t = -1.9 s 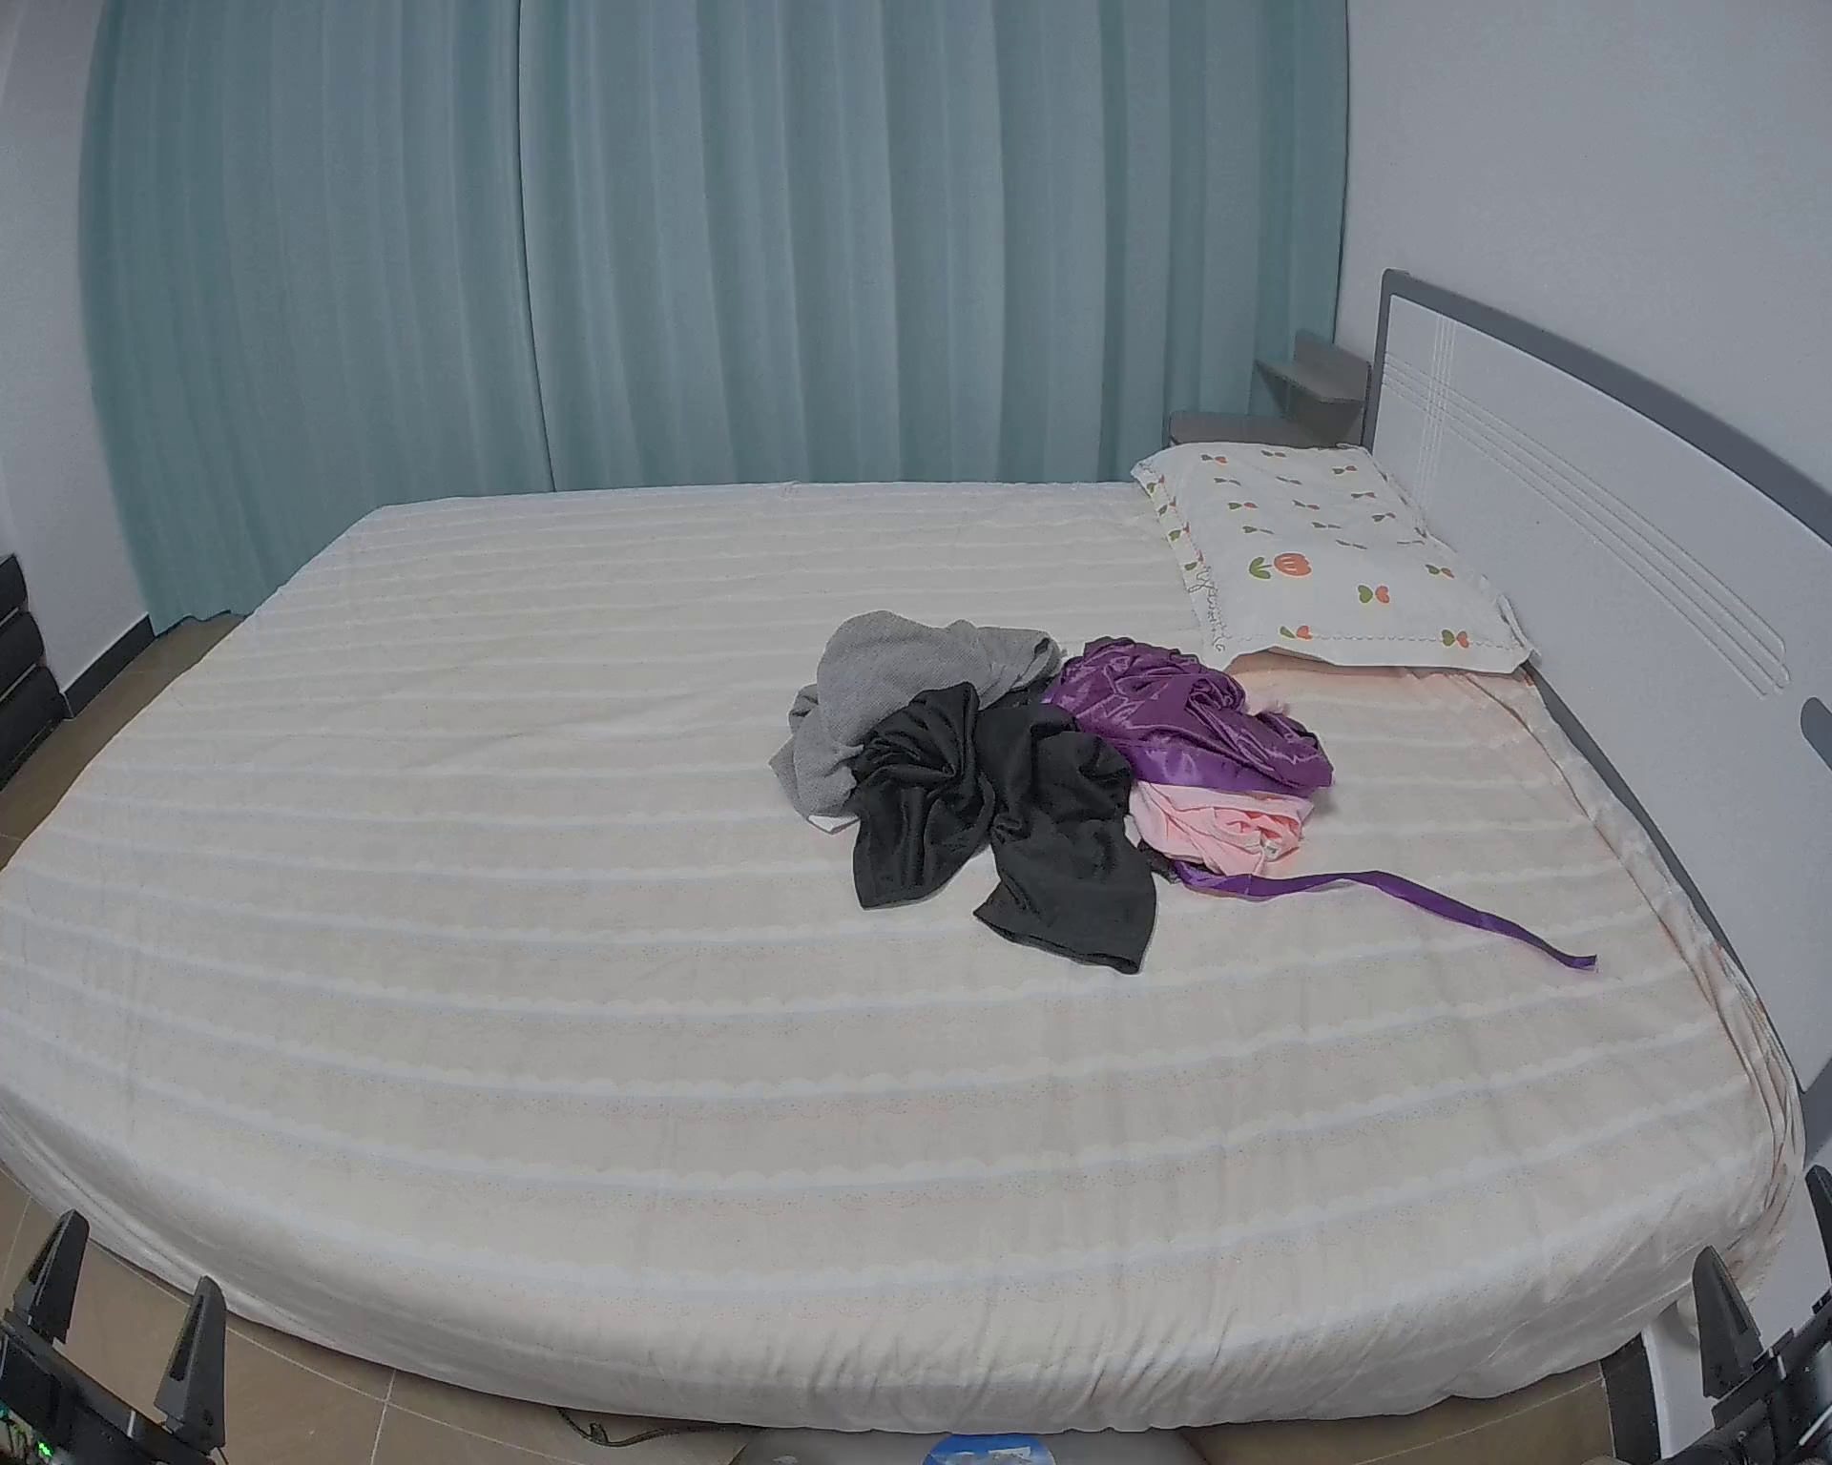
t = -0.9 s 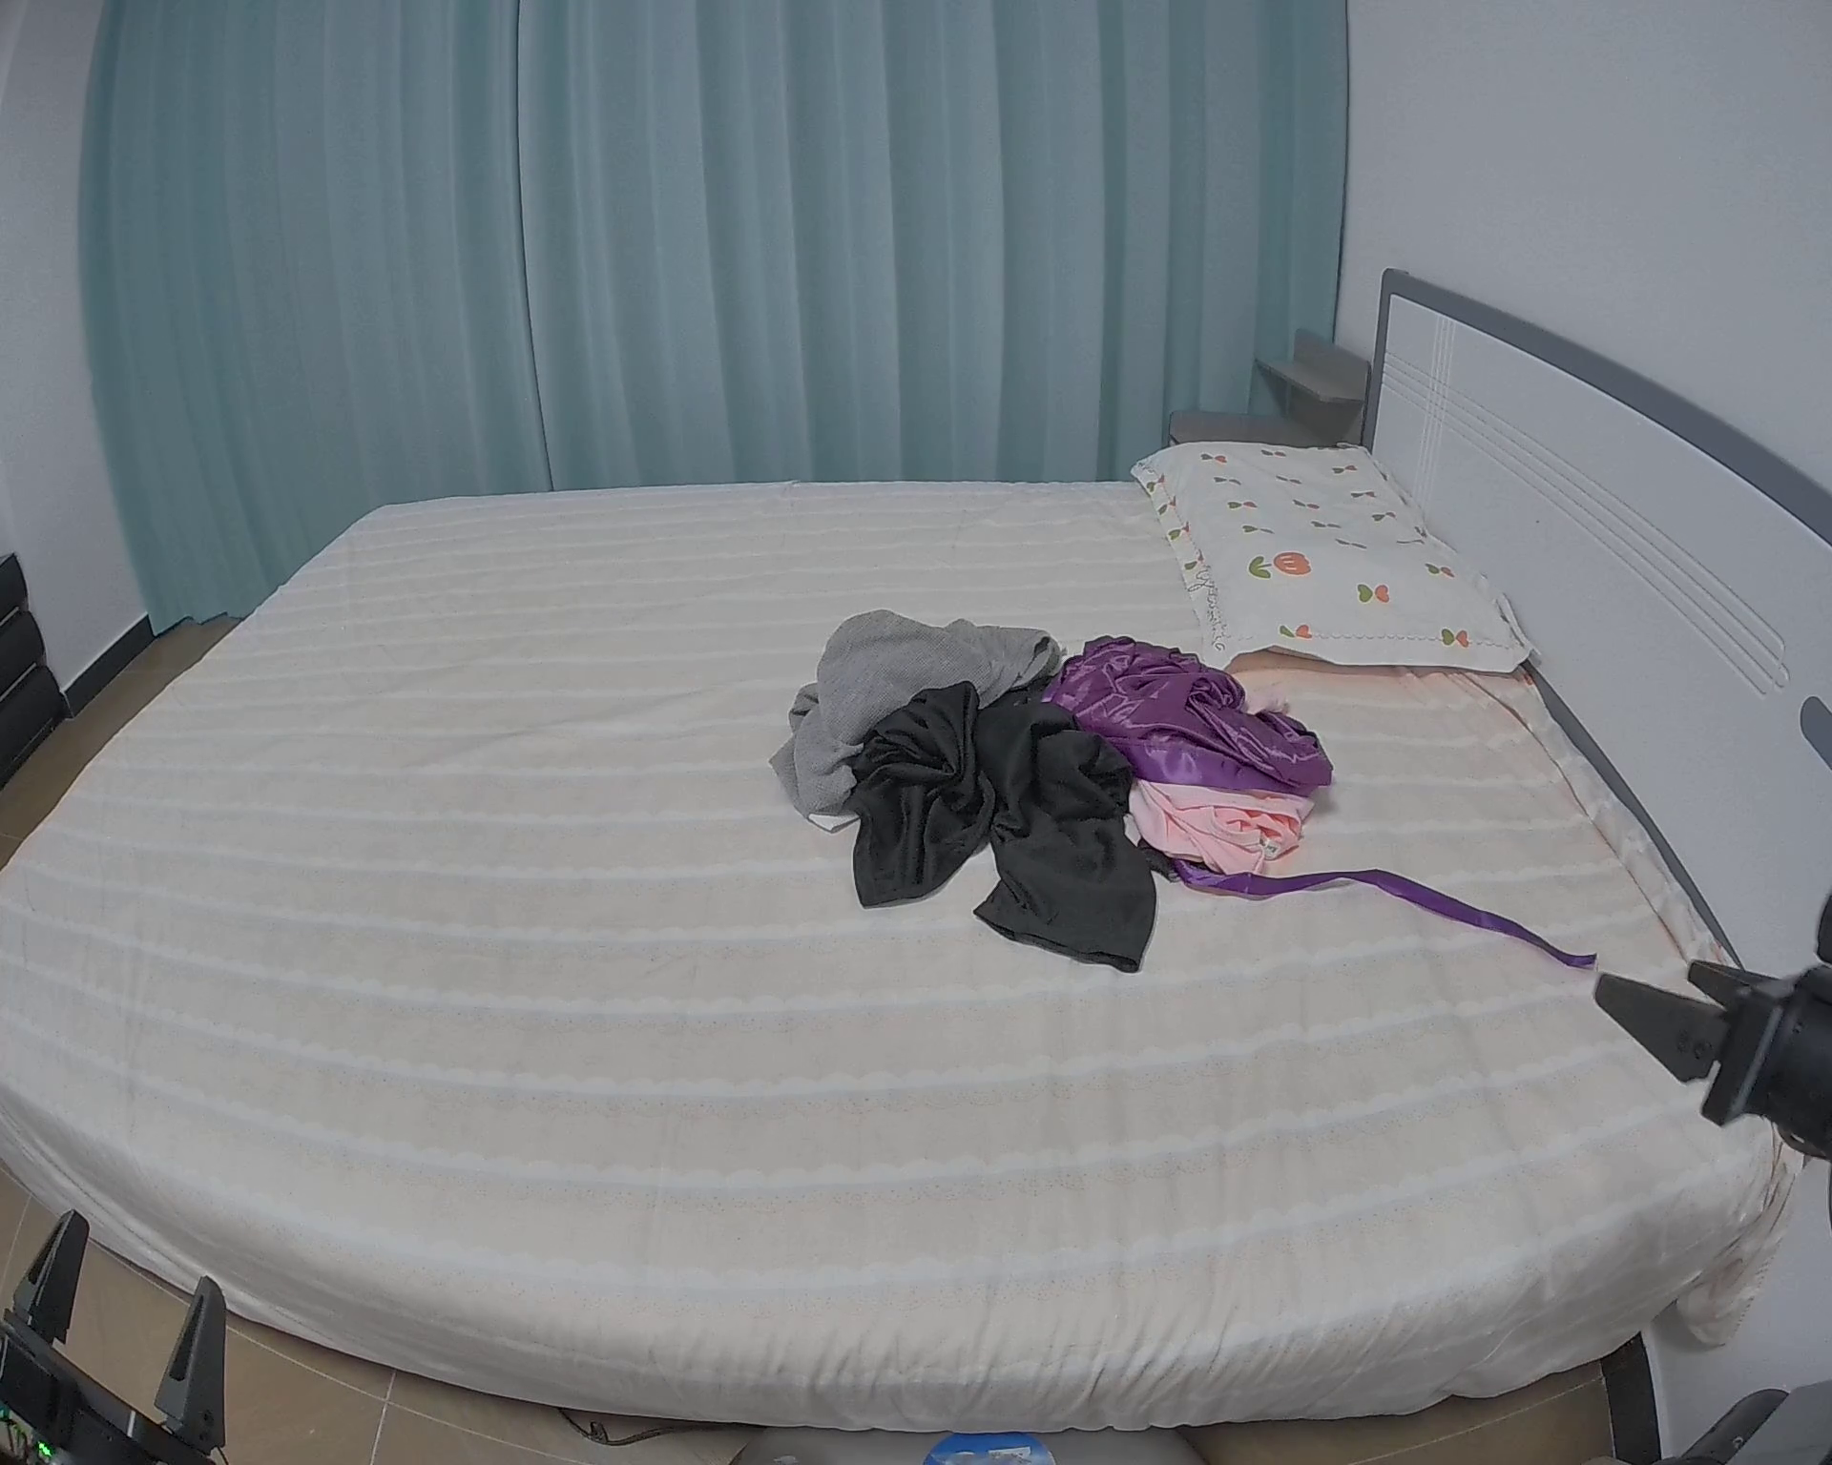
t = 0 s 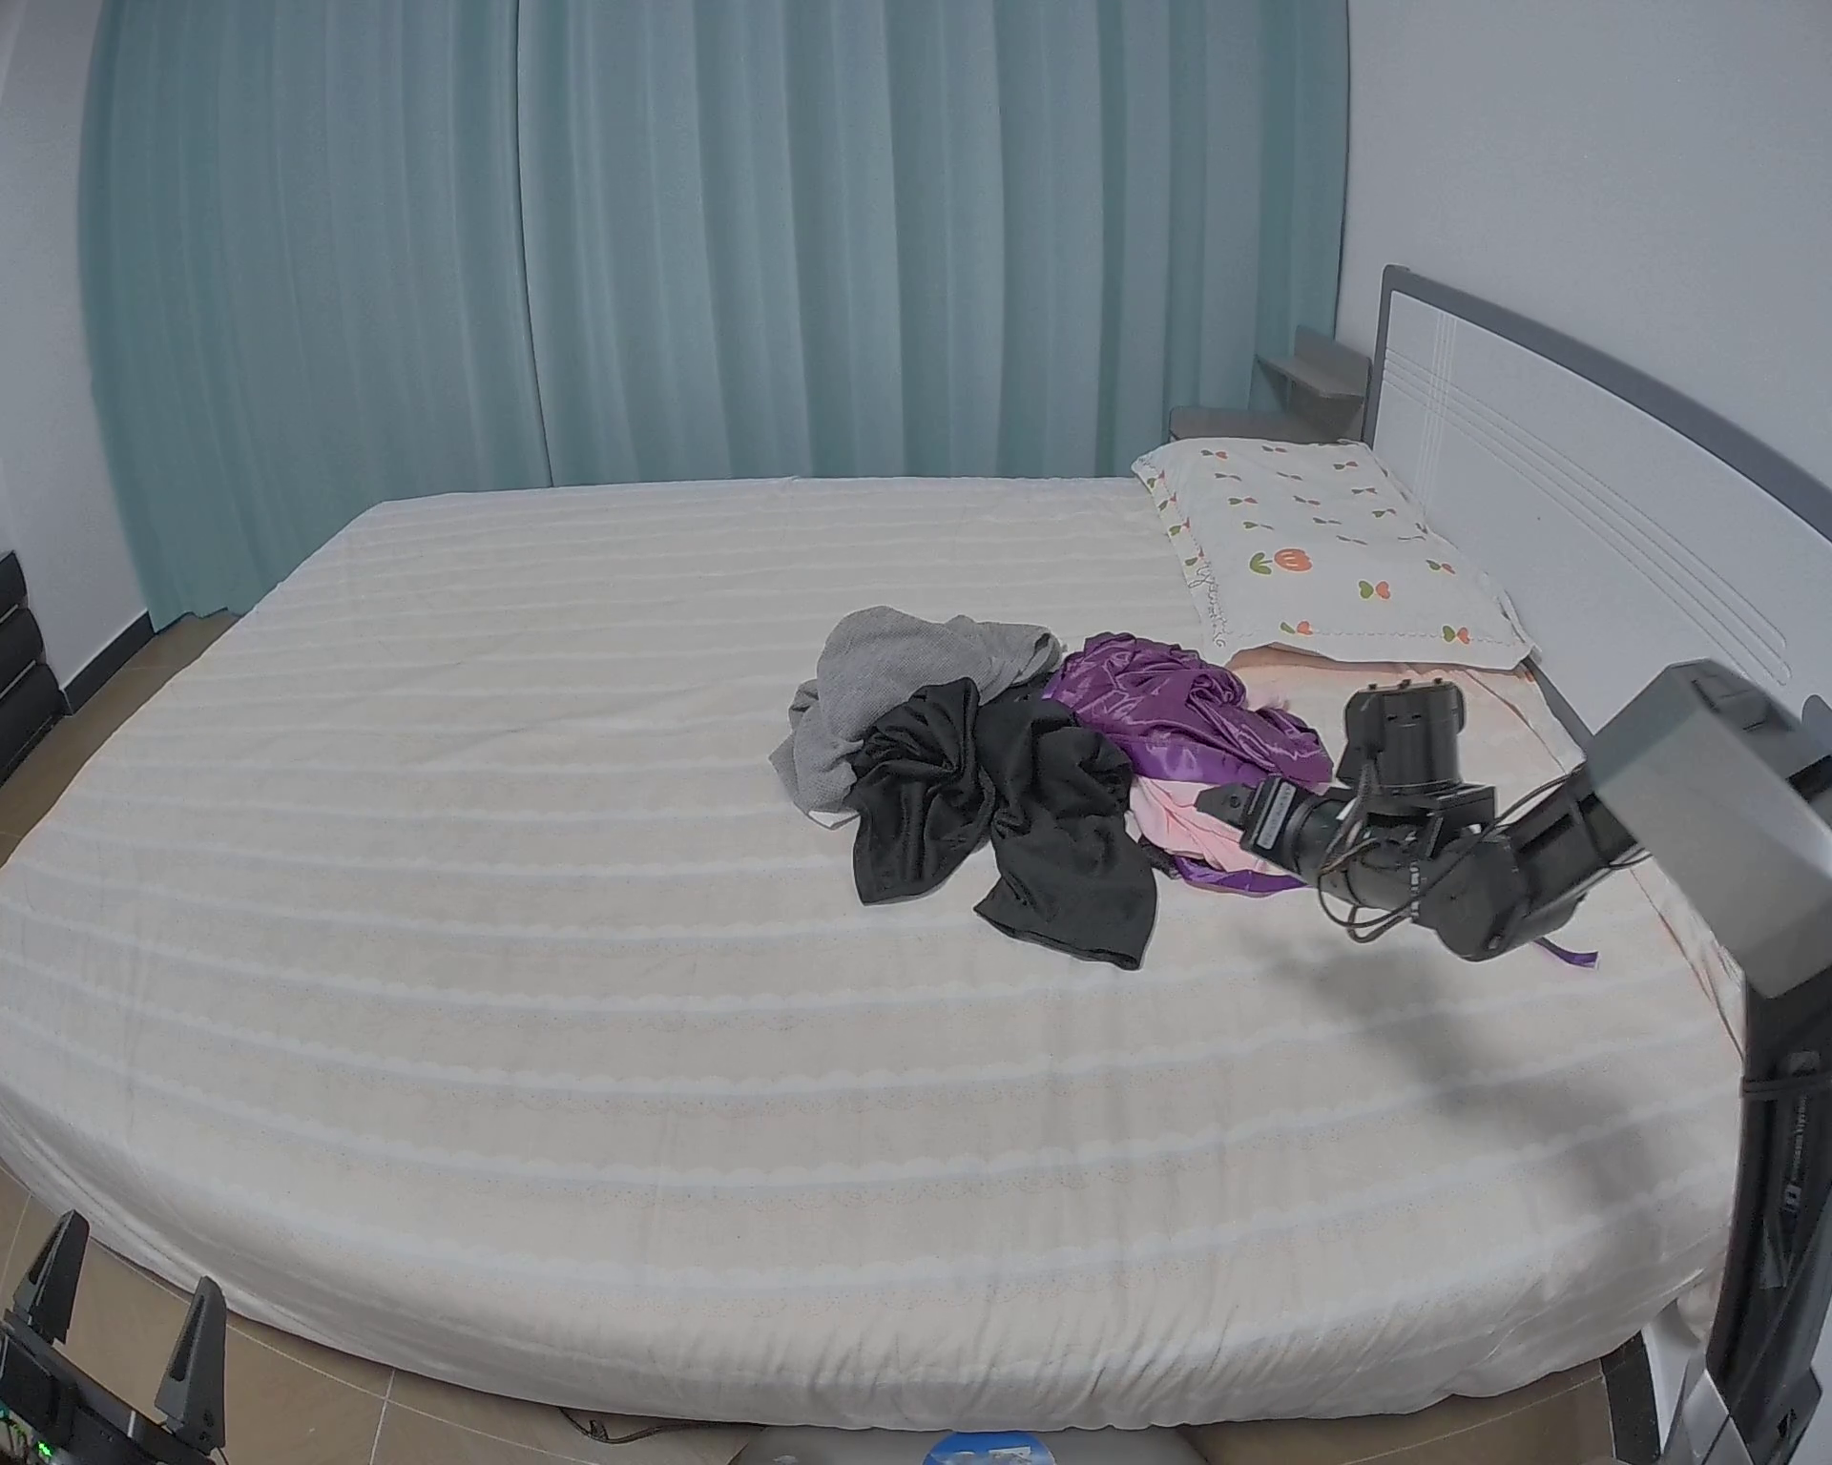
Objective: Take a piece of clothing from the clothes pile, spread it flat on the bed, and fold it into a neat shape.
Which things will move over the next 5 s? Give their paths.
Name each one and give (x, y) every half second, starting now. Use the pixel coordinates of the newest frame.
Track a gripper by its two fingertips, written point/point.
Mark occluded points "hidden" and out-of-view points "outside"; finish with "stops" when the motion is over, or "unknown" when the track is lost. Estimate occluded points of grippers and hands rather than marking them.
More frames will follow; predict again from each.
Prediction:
black T-shirt: (1002, 810) (1002, 810) (1002, 810) (1002, 806) (1008, 806) (1022, 813) (1056, 810) (1088, 808) (1126, 803) stops
robot's left gripper: (85, 1219)/(212, 1284) (85, 1219)/(212, 1284) (85, 1219)/(212, 1284) (85, 1219)/(211, 1284) (85, 1219)/(212, 1284) (85, 1219)/(212, 1284) (83, 1216)/(209, 1282) (7, 1017)/(97, 1075) (321, 1011)/(452, 1062) (608, 1034)/(743, 1066) (827, 988)/(952, 1012)
robot's right gripper: (1205, 806)/(1301, 856) (1101, 886)/(1194, 928) (1073, 895)/(1163, 934) (1107, 915)/(1112, 917) (1122, 913)/(1127, 916) (1170, 821)/(1175, 826) (1161, 676)/(1166, 682) (1158, 560)/(1162, 567) (1180, 505)/(1183, 514) (1177, 515)/(1180, 523) (1138, 508)/(1141, 517)

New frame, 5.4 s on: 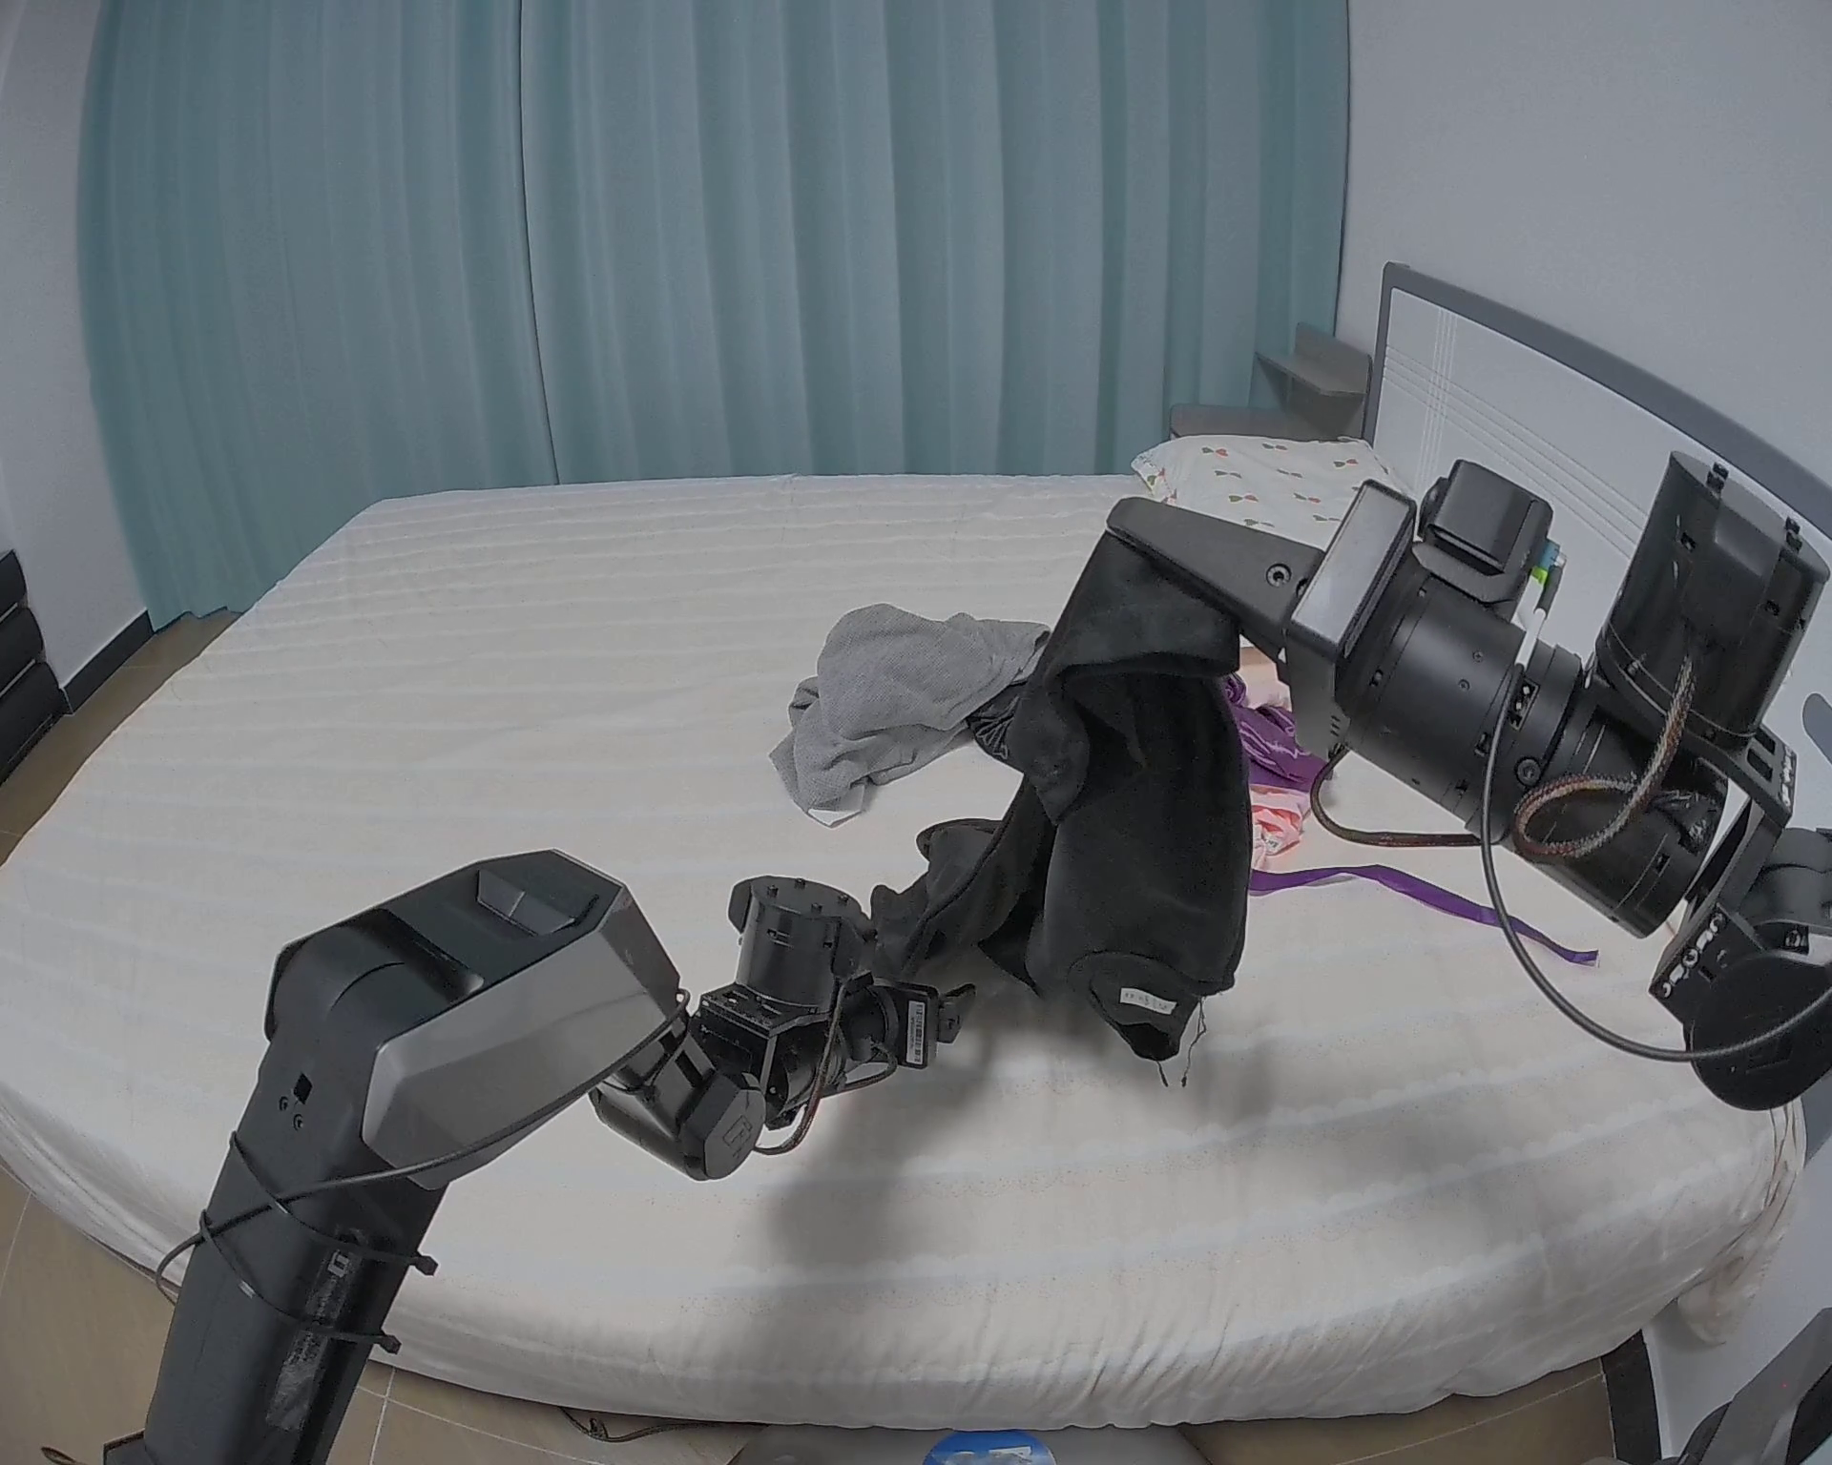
black T-shirt: (1108, 810) (1117, 846) (1099, 819) (1067, 871) (1033, 947) (1009, 988) (999, 975) (990, 964) (1006, 964) (1051, 960) (1084, 952)
robot's left gripper: (851, 976)/(962, 992) (840, 975)/(847, 976) (742, 770)/(748, 767) (648, 772)/(654, 768) (677, 918)/(683, 914) (686, 996)/(692, 991) (680, 1019)/(686, 1014) (678, 996)/(684, 992) (658, 973)/(664, 968) (641, 956)/(647, 951) (637, 949)/(643, 944)
robot's right gripper: (1123, 518)/(1127, 527) (1186, 536)/(1190, 544) (1255, 479)/(1260, 486) (1257, 612)/(1261, 618) (1252, 792)/(1257, 797) (1248, 880)/(1253, 885) (1254, 882)/(1258, 887) (1264, 867)/(1268, 872) (1274, 834)/(1278, 839) (1211, 744)/(1216, 749) (1240, 722)/(1244, 727)

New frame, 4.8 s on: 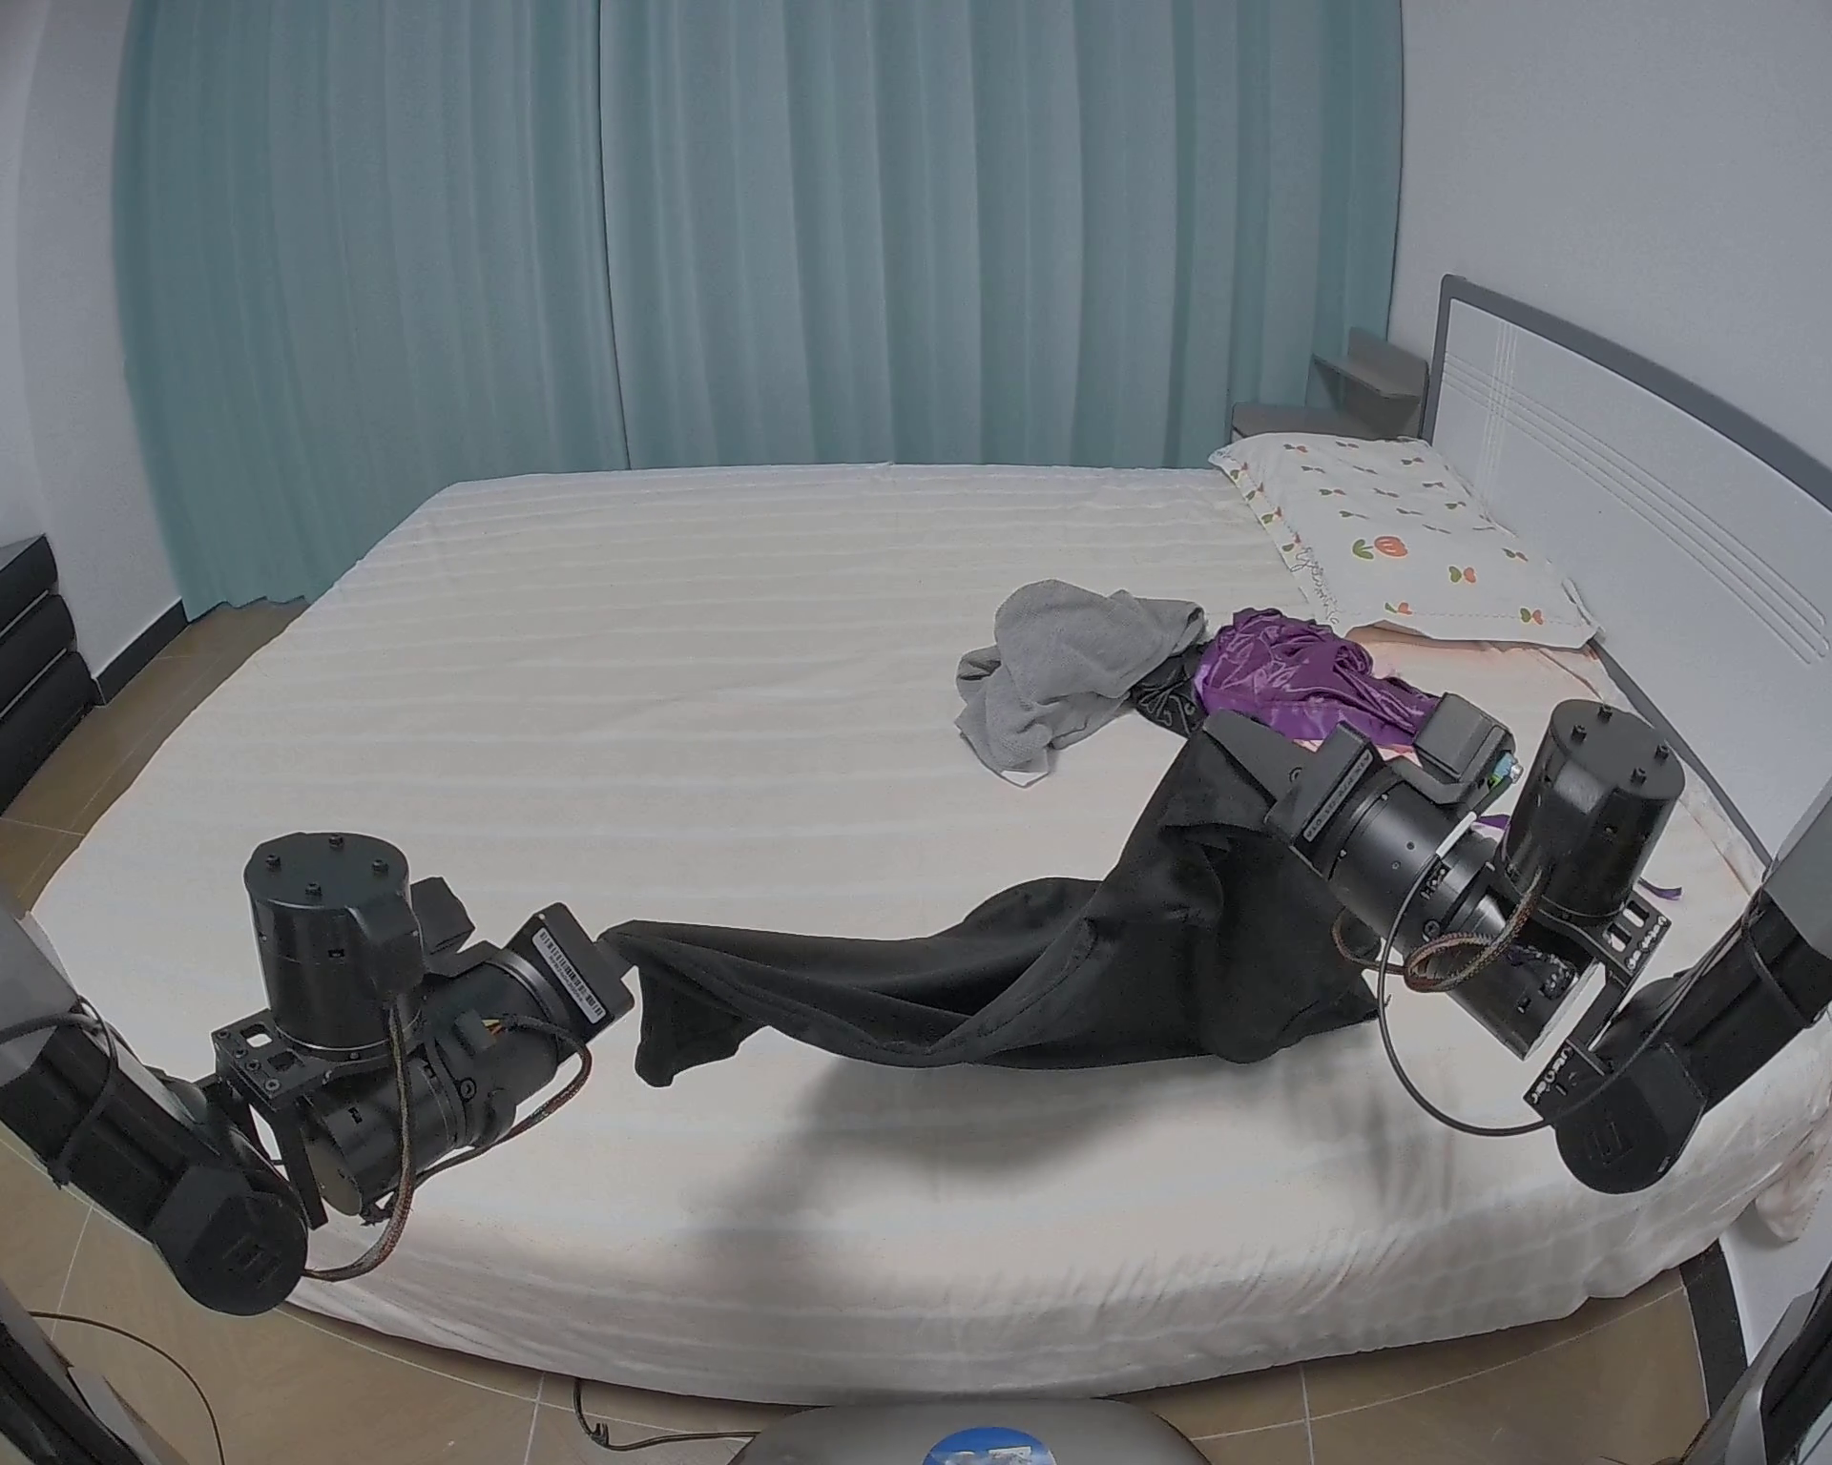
black T-shirt: (1076, 950) (1096, 954) (1116, 959) (1102, 981) (1088, 1004) (1072, 942) (1056, 824) (1030, 824) (999, 947) (992, 1015) (987, 1058)
robot's left gripper: (637, 950)/(643, 945) (635, 946)/(641, 941) (628, 934)/(634, 929) (629, 937)/(635, 932) (630, 972)/(636, 967) (580, 1011)/(586, 1007) (541, 723)/(547, 716) (605, 602)/(611, 595) (689, 687)/(694, 682) (735, 792)/(740, 788) (684, 811)/(774, 733)
robot's right gripper: (1219, 724)/(1224, 729) (1238, 722)/(1243, 726) (1257, 697)/(1261, 702) (1285, 750)/(1289, 755) (1342, 828)/(1346, 833) (1458, 784)/(1460, 790) (1577, 423)/(1578, 432) (1409, 395)/(1413, 402) (1299, 566)/(1304, 571) (1247, 748)/(1253, 753) (1221, 697)/(1297, 765)

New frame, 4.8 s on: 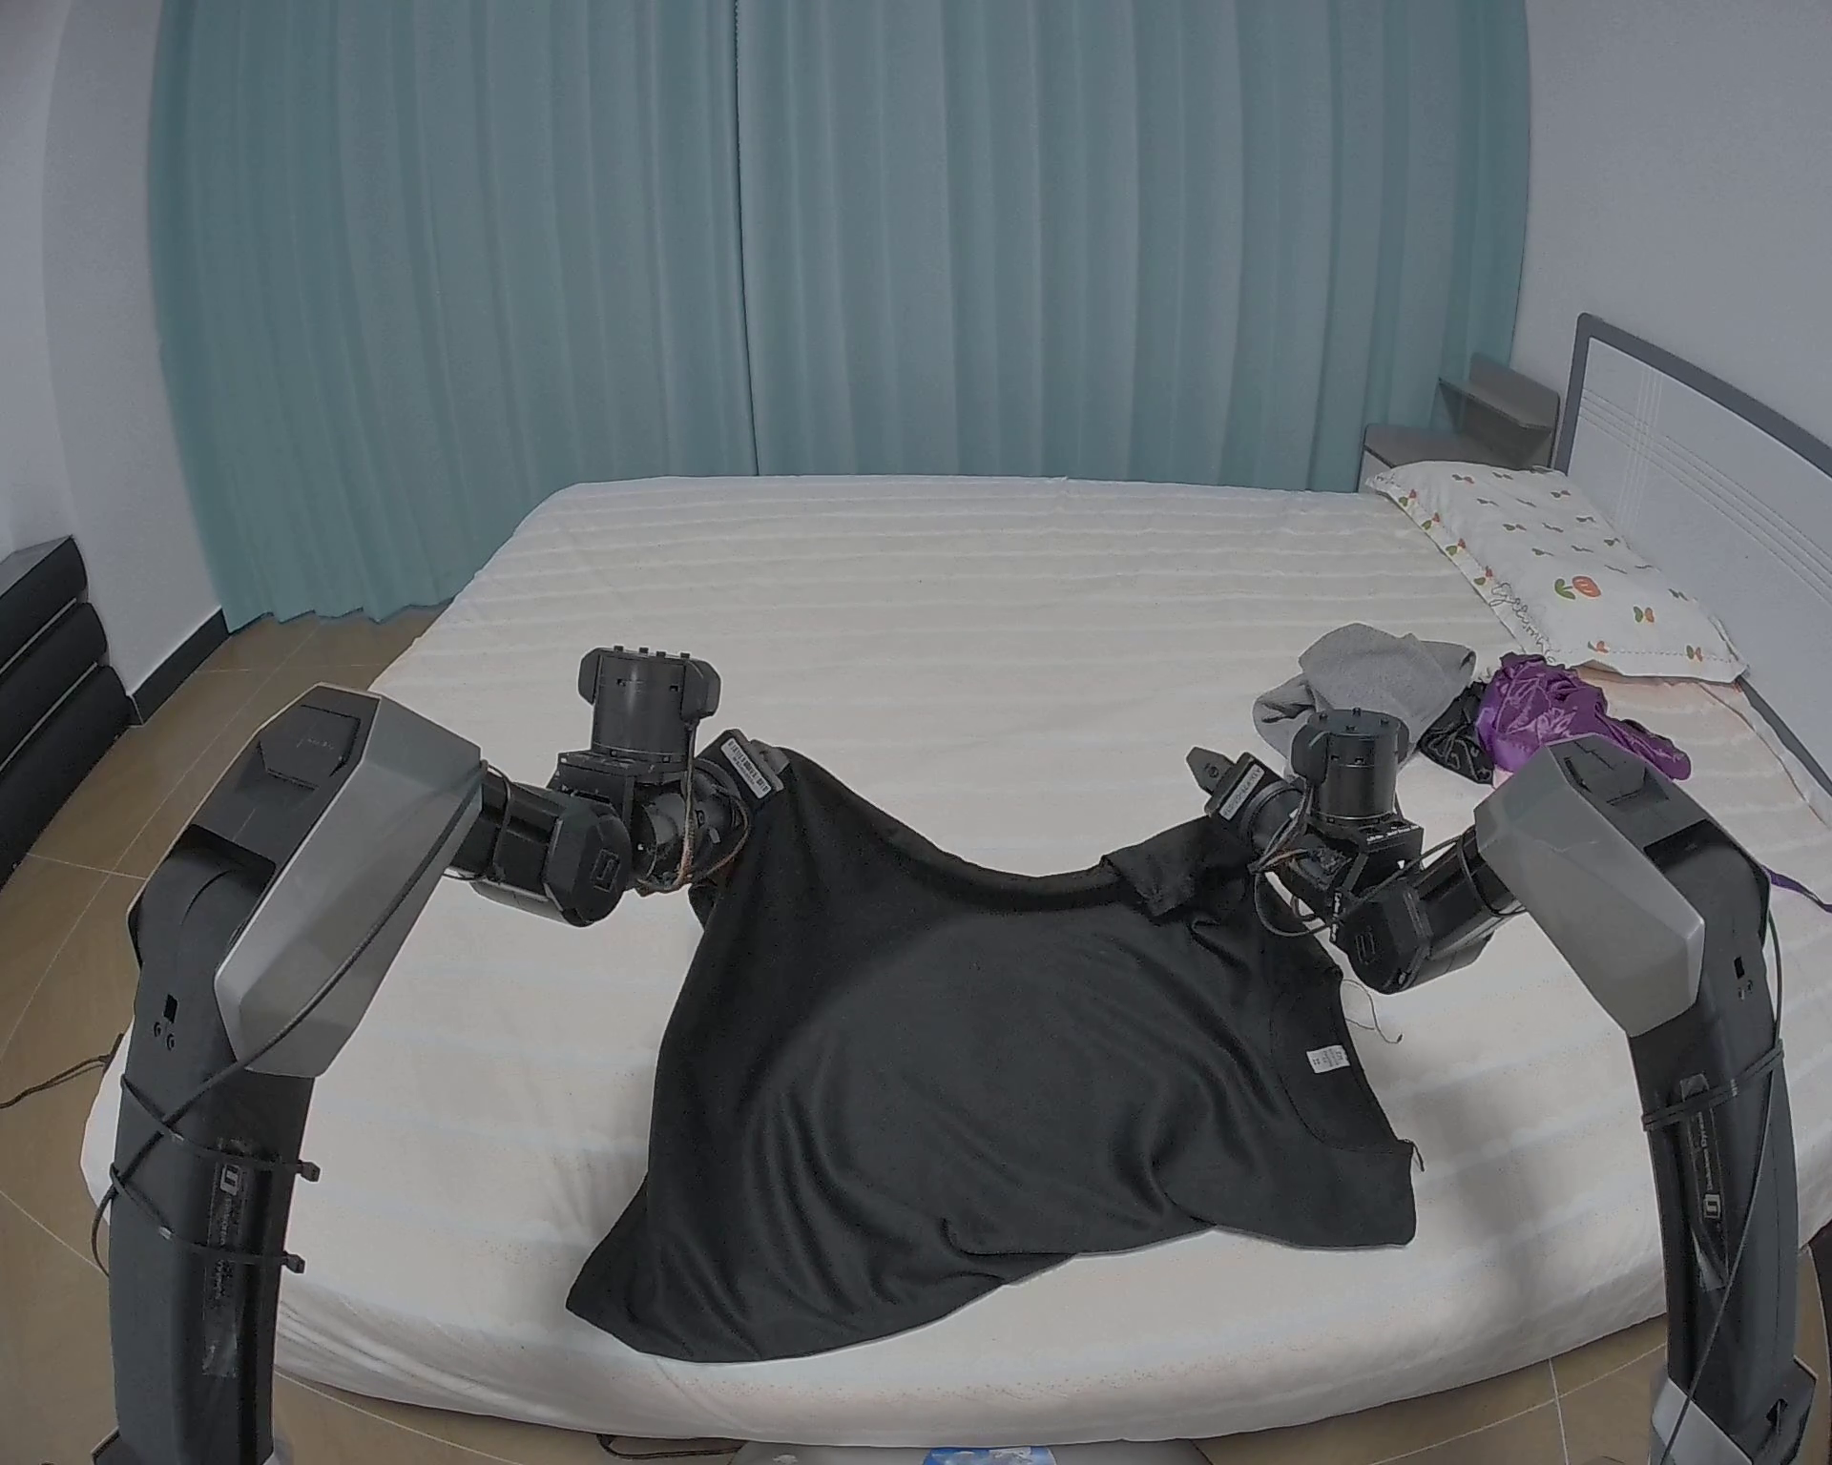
black T-shirt: (988, 1056) (986, 1061) (985, 1064) (985, 1064) (985, 1064) (985, 1062) (971, 1046) (953, 1026) (933, 1012) (907, 1019) (907, 1019)
robot's left gripper: (701, 827)/(773, 766) (671, 808)/(759, 731) (669, 945)/(765, 875) (611, 992)/(704, 912) (580, 1060)/(666, 966) (566, 1118)/(647, 1018) (577, 1151)/(656, 1052) (594, 1163)/(674, 1063) (578, 1160)/(660, 1062) (503, 1199)/(595, 1116) (498, 1197)/(586, 1119)
robot's right gripper: (1203, 759)/(1277, 816) (1231, 735)/(1306, 801) (1216, 823)/(1290, 890) (1219, 850)/(1293, 921) (1259, 951)/(1339, 1015) (1310, 1037)/(1388, 1096) (1307, 1058)/(1381, 1118) (1307, 1056)/(1380, 1116) (1302, 1065)/(1377, 1124) (1299, 1077)/(1374, 1135) (1297, 1081)/(1371, 1139)

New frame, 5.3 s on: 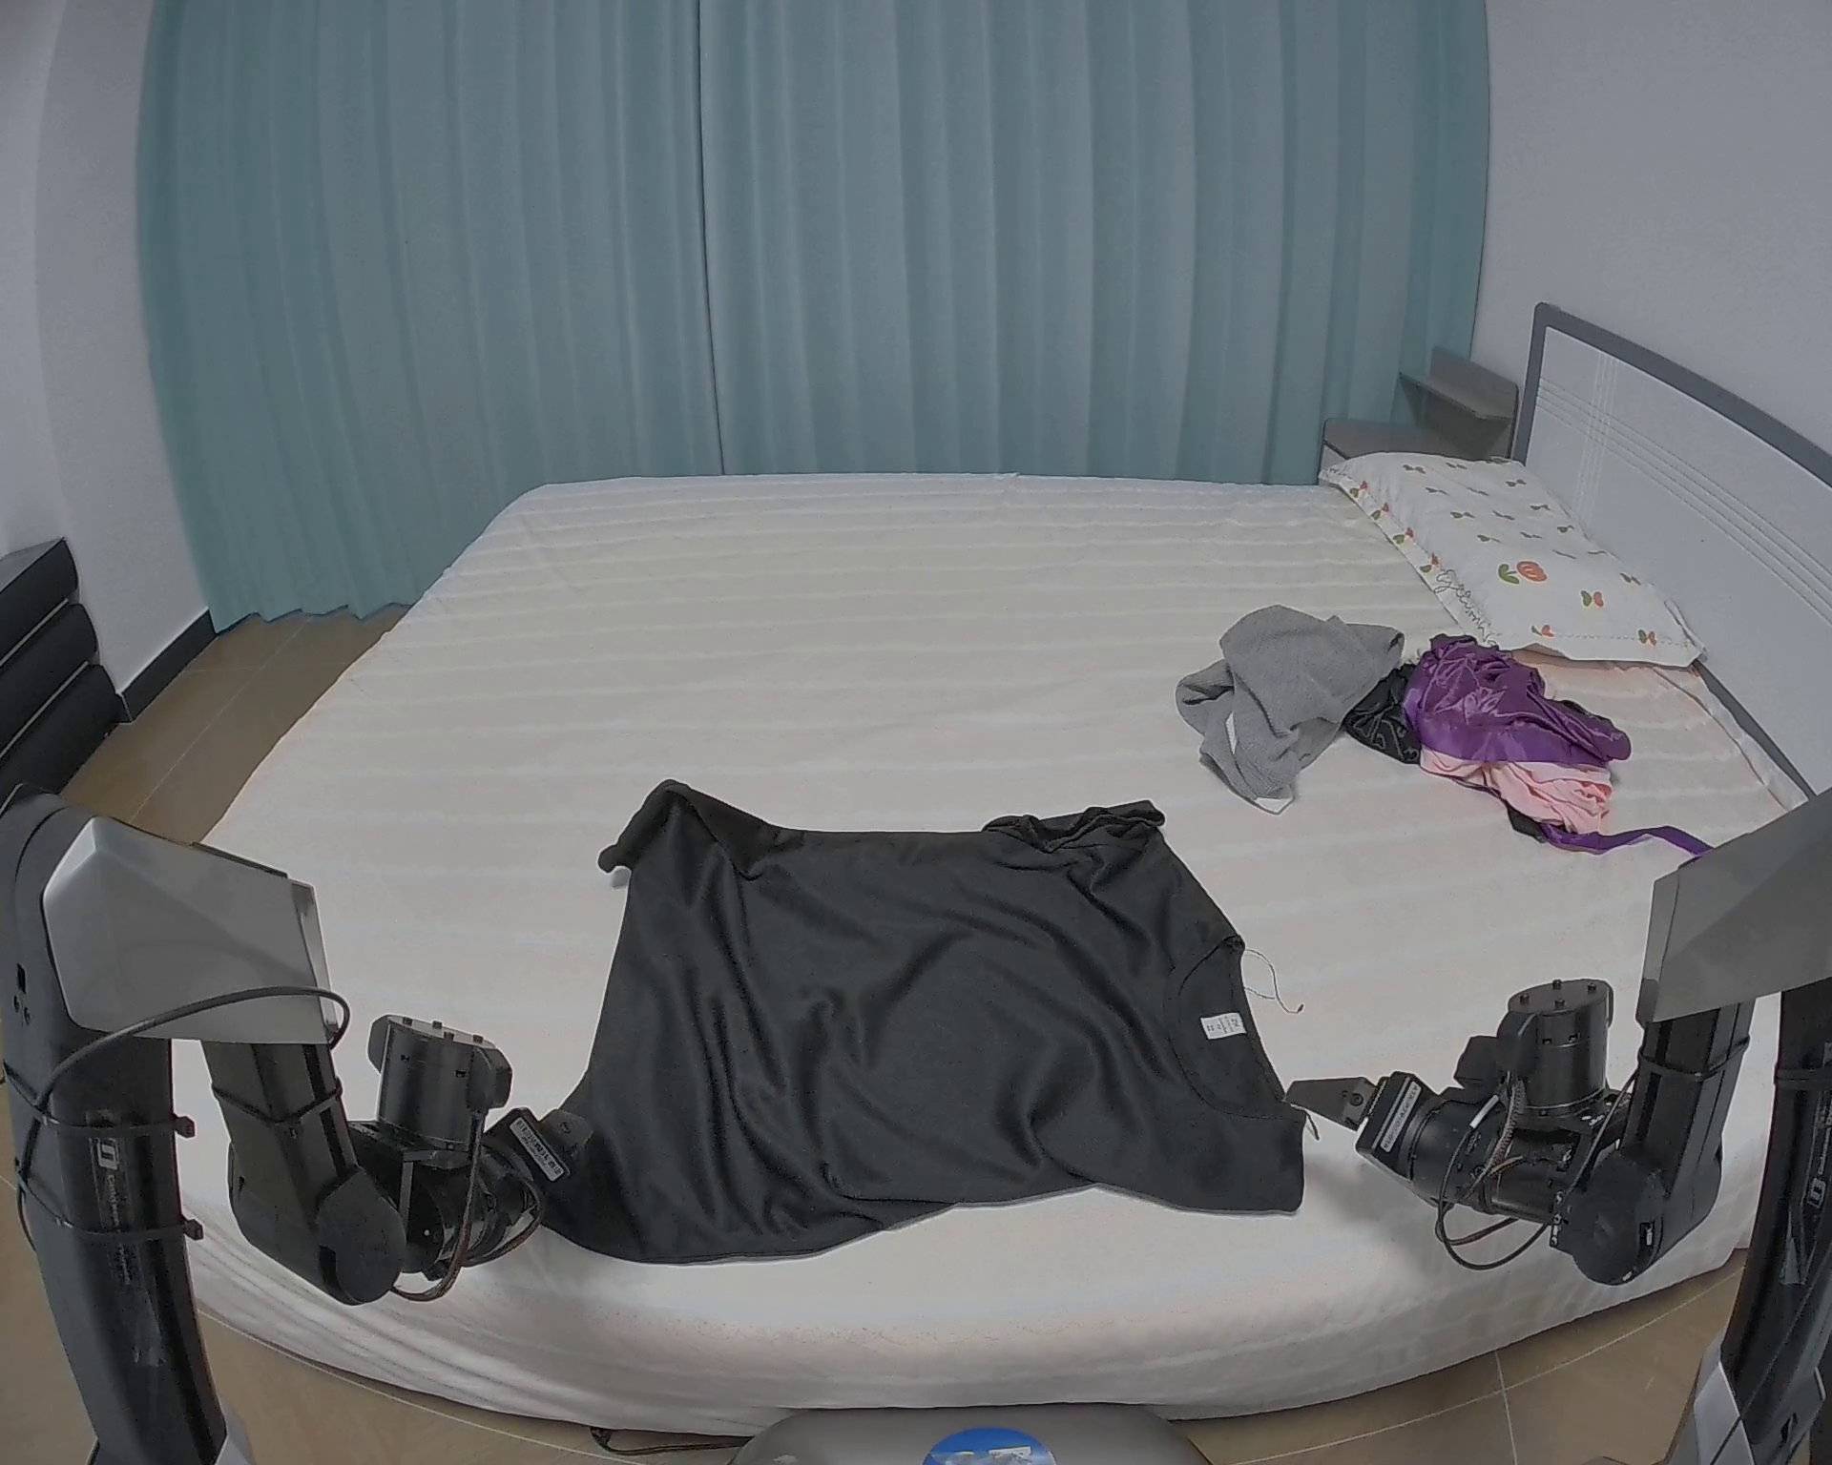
robot's left gripper: (491, 1204)/(582, 1133) (528, 1167)/(533, 1162) (522, 1153)/(527, 1149) (510, 1110)/(515, 1105) (500, 1079)/(505, 1074) (501, 1087)/(505, 1082) (498, 1099)/(503, 1094) (497, 1101)/(501, 1096) (496, 1101)/(501, 1097) (485, 1086)/(489, 1080) (462, 1057)/(467, 1052)
robot's right gripper: (1293, 1092)/(1368, 1149) (1253, 1108)/(1333, 1156) (1209, 1133)/(1298, 1168) (1251, 1070)/(1256, 1072) (1218, 900)/(1223, 903) (1184, 881)/(1190, 885) (1173, 876)/(1249, 932) (1180, 1029)/(1267, 1065) (1189, 1060)/(1222, 1071) (1250, 1072)/(1255, 1074) (1328, 1091)/(1333, 1093)

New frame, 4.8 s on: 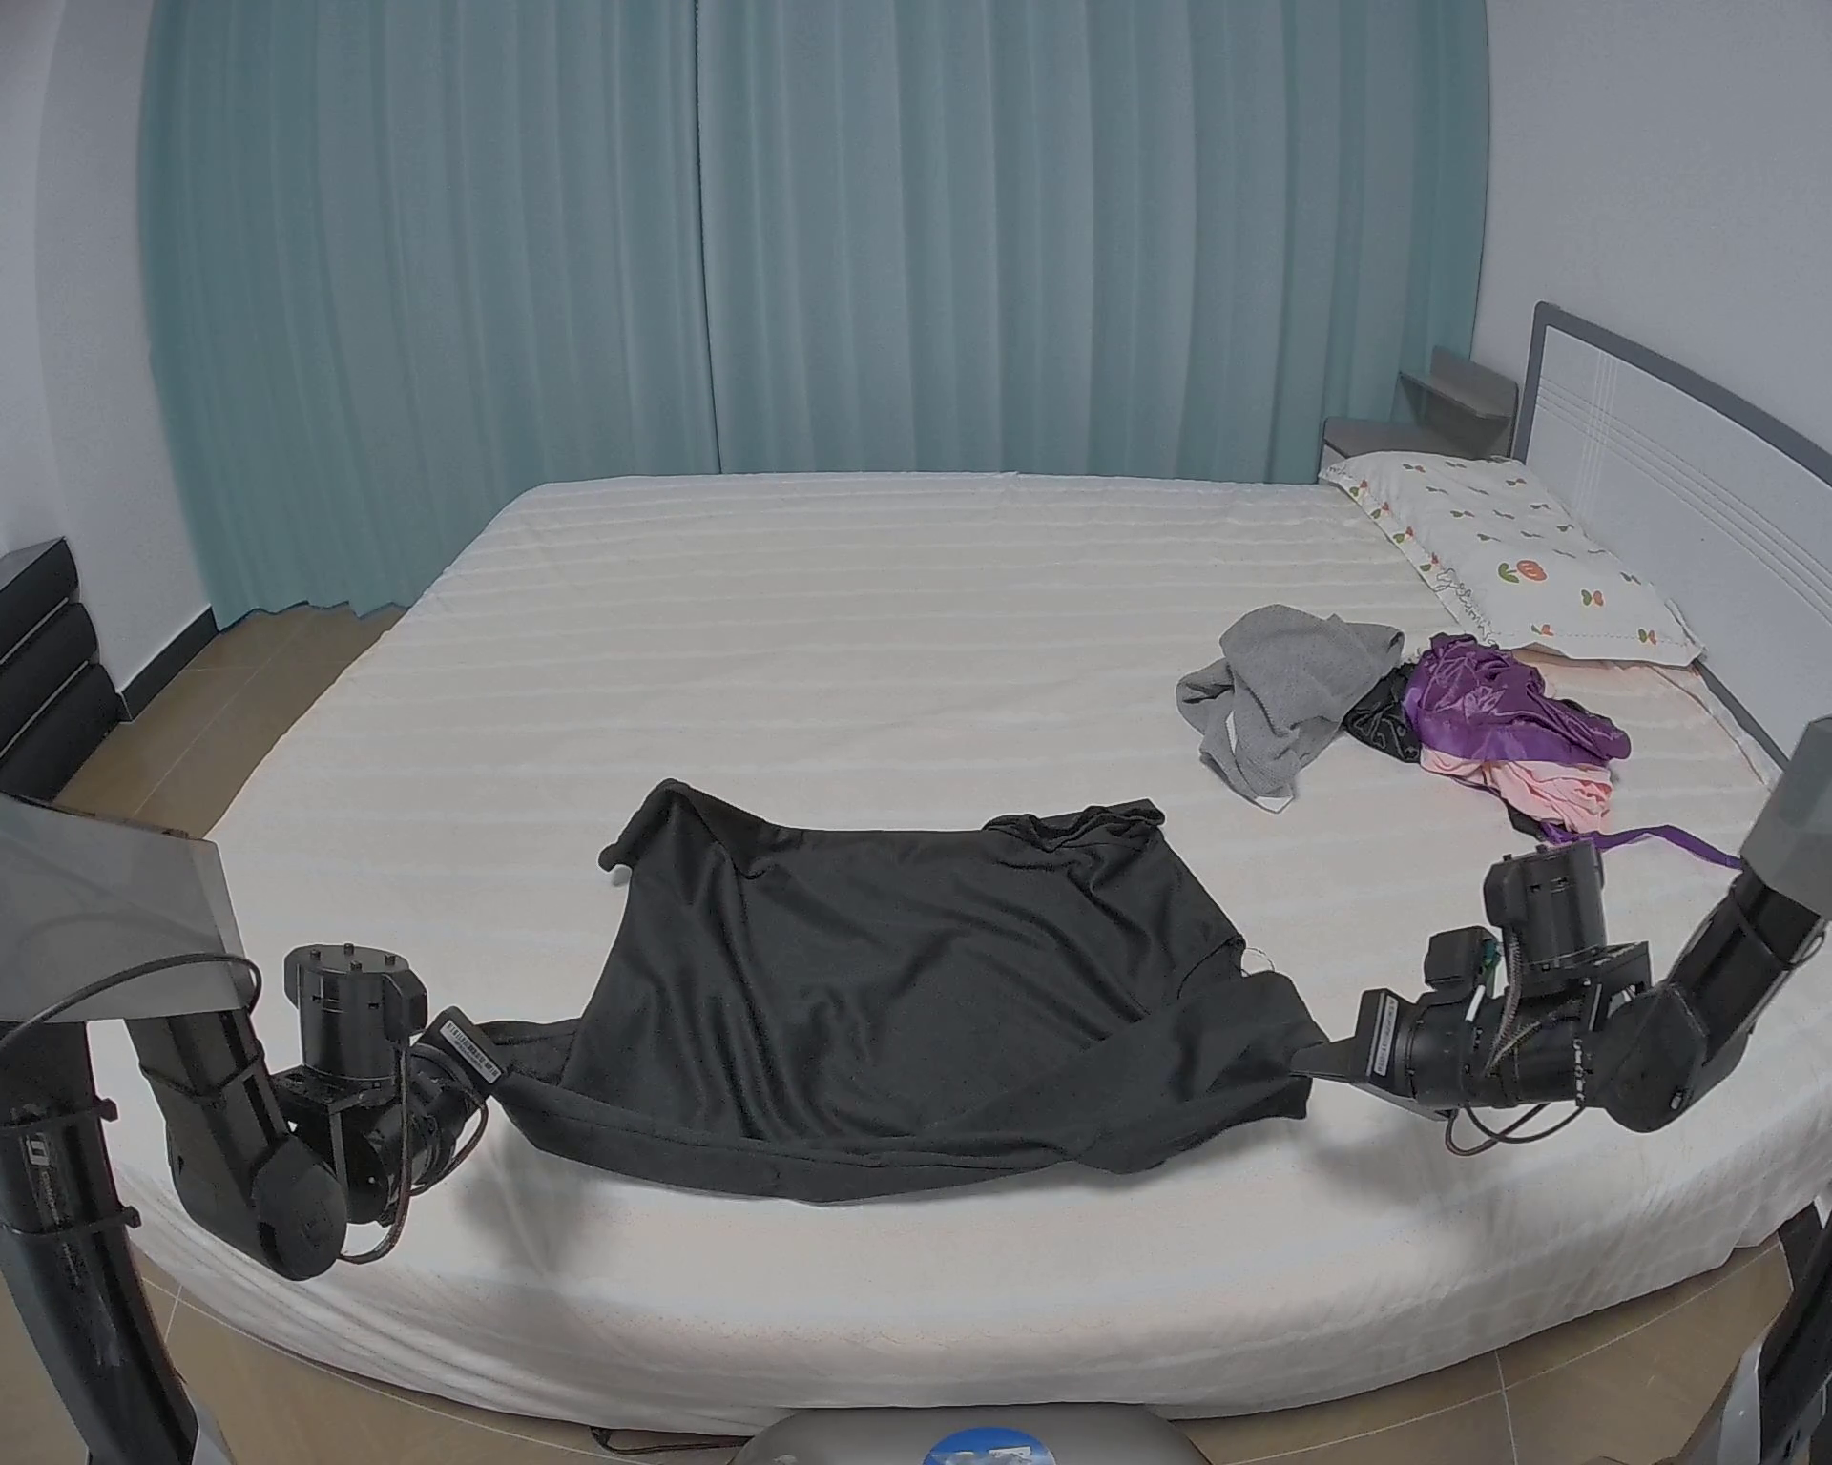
black T-shirt: (902, 1004) (913, 1013) (930, 1041) (938, 1079) (939, 1093) (939, 1099) (939, 1104) stops
robot's left gripper: (471, 1063)/(476, 1058) (470, 1076)/(476, 1072) (460, 1162)/(467, 1159) (469, 1229)/(477, 1228) (500, 1267)/(517, 1264) (445, 1271)/(574, 1249) (461, 1247)/(579, 1203) stops
robot's right gripper: (1296, 1065)/(1301, 1067) (1363, 1132)/(1368, 1134) (1414, 1181)/(1419, 1183) (1421, 1251)/(1426, 1252) (1378, 1261)/(1400, 1263) (1316, 1196)/(1406, 1210) (1341, 1197)/(1357, 1197) (1369, 1212)/(1375, 1212) (1296, 1171)/(1385, 1176) (1343, 1178)/(1349, 1180) (1382, 1199)/(1388, 1200)

